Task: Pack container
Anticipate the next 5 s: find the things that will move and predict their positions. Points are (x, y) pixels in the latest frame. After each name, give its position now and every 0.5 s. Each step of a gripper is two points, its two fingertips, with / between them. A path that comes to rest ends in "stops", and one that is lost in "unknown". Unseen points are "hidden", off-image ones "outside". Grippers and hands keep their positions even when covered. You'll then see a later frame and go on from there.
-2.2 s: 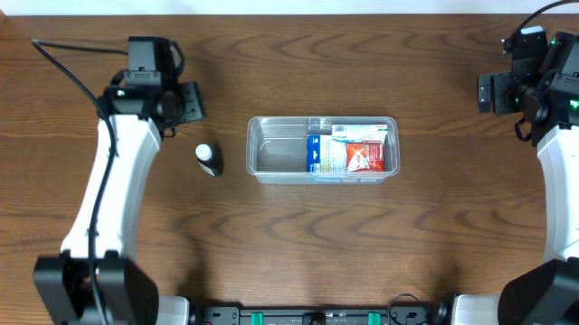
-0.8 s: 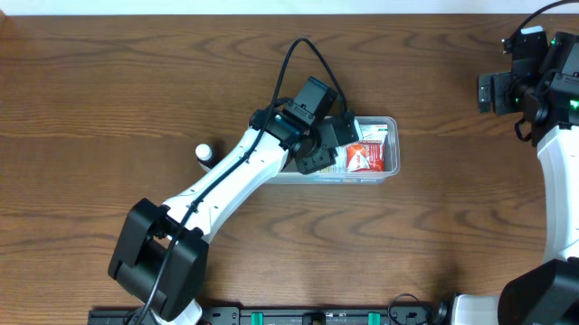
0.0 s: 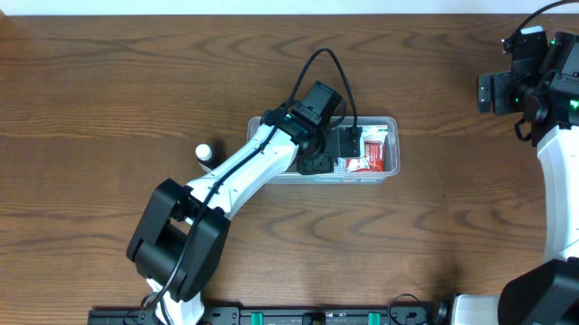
dark bottle with white cap: (209, 160) (209, 160) (209, 160) (209, 160) (209, 160) (209, 160) (209, 160) (209, 160) (209, 160) (207, 163) (220, 151)
robot's left gripper: (324, 139)/(325, 165) (325, 138)/(327, 163) (326, 135)/(327, 165) (326, 133)/(327, 167) (324, 129)/(328, 166) (253, 116)/(288, 151) (183, 127)/(231, 128) (174, 151)/(214, 131) (184, 164)/(212, 146) (194, 158)/(202, 153) (210, 149)/(219, 146)

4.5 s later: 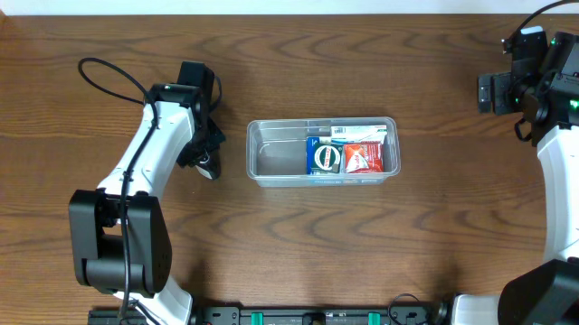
dark bottle with white cap: (207, 163) (220, 151) hidden hidden hidden (280, 153) (280, 155) stops
robot's left gripper: (194, 158)/(202, 153) (210, 149)/(219, 146) (210, 117)/(220, 117) (274, 123)/(284, 128) (276, 135)/(285, 139) (276, 137)/(285, 140) (275, 142)/(285, 144) (273, 149)/(282, 152) (264, 144)/(296, 152) (252, 133)/(297, 144) (204, 166)/(258, 180)

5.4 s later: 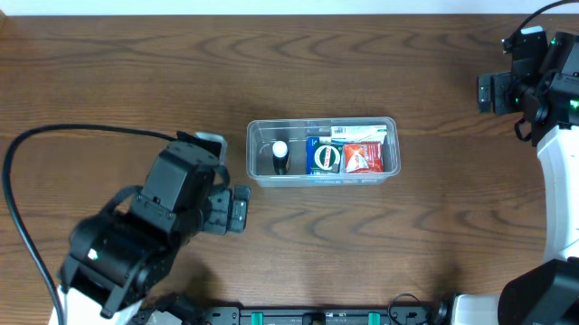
robot's left gripper: (186, 178)/(241, 187) (149, 159)/(198, 151) (140, 181)/(186, 171) (145, 187)/(190, 179) stops
robot's right gripper: (483, 84)/(538, 75) (483, 84)/(538, 75) (483, 84)/(538, 75) (483, 84)/(538, 75) (483, 84)/(538, 76) (483, 84)/(538, 75) (433, 96)/(486, 78) (409, 190)/(455, 171) (406, 174)/(458, 161) (405, 186)/(454, 177) (408, 185)/(459, 177)

